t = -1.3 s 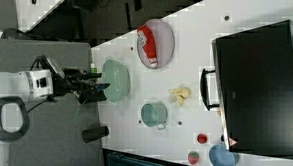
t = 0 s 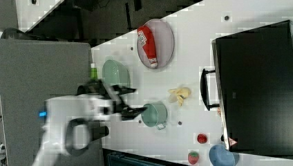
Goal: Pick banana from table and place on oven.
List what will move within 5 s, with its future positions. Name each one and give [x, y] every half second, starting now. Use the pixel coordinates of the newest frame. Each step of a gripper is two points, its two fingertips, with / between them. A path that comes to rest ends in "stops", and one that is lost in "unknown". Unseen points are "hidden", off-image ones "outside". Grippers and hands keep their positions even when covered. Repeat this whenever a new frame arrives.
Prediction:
peeled plush banana: [179, 95] [180, 95] [181, 95] [176, 95] [163, 94] [123, 89] [135, 87] [172, 89] [210, 91] [247, 93] [251, 94]
black robot gripper: [136, 90]/[147, 108] [152, 92]/[162, 106] [169, 93]/[176, 103] [172, 94]/[177, 101] [159, 92]/[163, 99] [118, 88]/[122, 97] [128, 85]/[133, 97] [164, 86]/[169, 98] [200, 89]/[207, 101] [236, 91]/[245, 103] [203, 82]/[215, 98]

